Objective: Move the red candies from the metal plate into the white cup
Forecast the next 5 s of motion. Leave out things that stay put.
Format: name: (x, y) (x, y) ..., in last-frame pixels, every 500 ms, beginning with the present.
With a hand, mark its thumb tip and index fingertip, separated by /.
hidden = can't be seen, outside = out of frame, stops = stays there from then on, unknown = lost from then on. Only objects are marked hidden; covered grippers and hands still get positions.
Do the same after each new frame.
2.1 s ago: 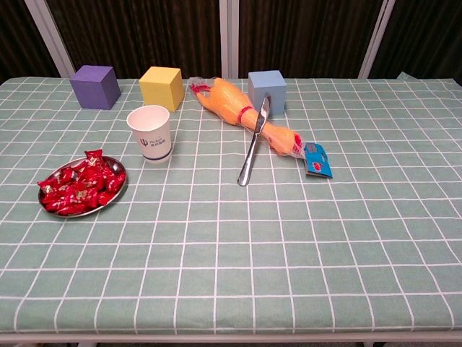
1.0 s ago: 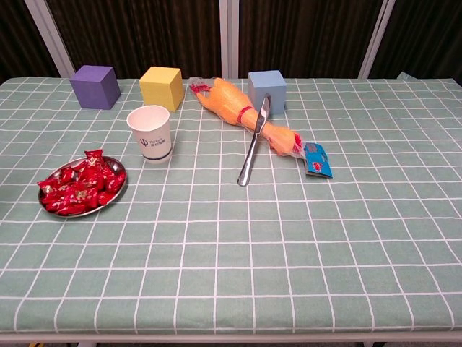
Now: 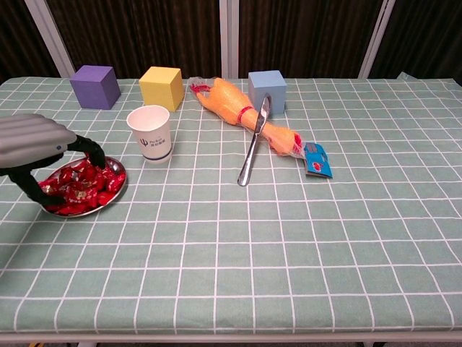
red wrapped candy: (93, 163) (92, 168) (94, 181) (100, 121) (147, 98) (144, 108) hidden hidden hidden hidden hidden
left robot hand: (65, 200)/(103, 168) (78, 203)/(107, 179) (82, 198)/(103, 171) (92, 131)/(110, 110) (140, 107)/(155, 90) (137, 108)/(155, 97) (125, 119)/(146, 107) (88, 169)/(112, 144) (89, 192)/(106, 164) (87, 198)/(96, 175) (88, 187)/(92, 171)

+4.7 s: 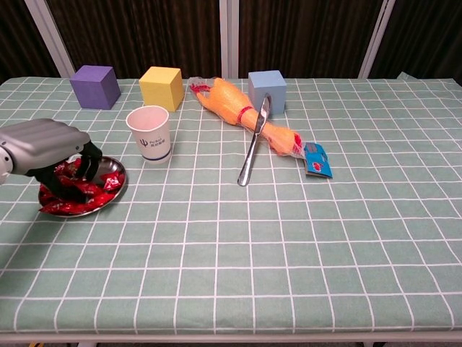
red wrapped candy: (85, 187) (90, 173) (118, 130) (138, 100) (139, 112) (145, 118) (151, 123) (154, 127) stops
left robot hand: (84, 199)/(89, 179) (90, 179)/(95, 166) (116, 135)/(121, 123) (135, 104)/(139, 93) (135, 115)/(142, 105) (143, 113)/(152, 110) (135, 107)/(153, 95) (107, 114)/(133, 88) (53, 164)/(85, 134) (43, 184)/(76, 162) (48, 185)/(69, 171)

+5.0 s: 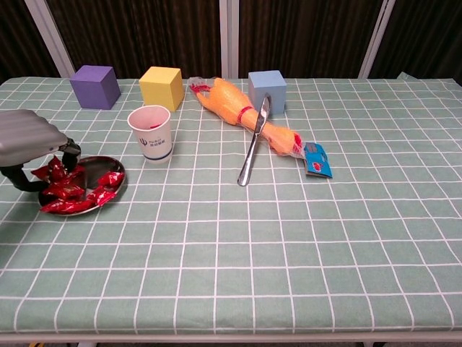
red wrapped candy: (56, 170) (65, 170) (95, 132) (133, 101) (142, 113) (143, 121) stops
red wrapped candy: (69, 191) (84, 192) (90, 193) (91, 194) (91, 194) (91, 194) (91, 194) (91, 194) (89, 195) (86, 192) (109, 127)
red wrapped candy: (56, 188) (72, 190) (79, 190) (80, 189) (80, 189) (80, 189) (80, 189) (80, 189) (75, 189) (71, 187) (71, 186)
left robot hand: (48, 185)/(69, 171) (67, 182)/(78, 172) (102, 142)/(108, 135) (140, 110)/(146, 103) (148, 110)/(153, 108) (133, 101)/(150, 89) (86, 156)/(114, 131) (69, 196)/(99, 169) (72, 203)/(95, 185) (78, 194)/(88, 185) (103, 132)/(111, 120)

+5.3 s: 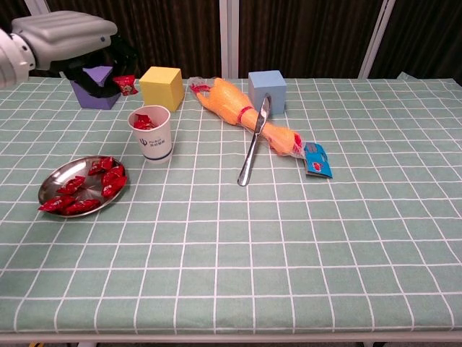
red wrapped candy: (125, 85) (149, 114) (151, 118) stops
red wrapped candy: (71, 186) (71, 186) (71, 186) (71, 186) (73, 186) (74, 187) (77, 180) (95, 137) (139, 103) (141, 113) (139, 116)
left robot hand: (120, 90)/(127, 76) (134, 101)/(141, 103) (100, 100)/(121, 86) (64, 167)/(86, 146) (64, 192)/(80, 176) (69, 192)/(83, 182) (79, 184)/(79, 177) (99, 141)/(95, 135) (143, 106)/(141, 100) (129, 110)/(146, 92) outside

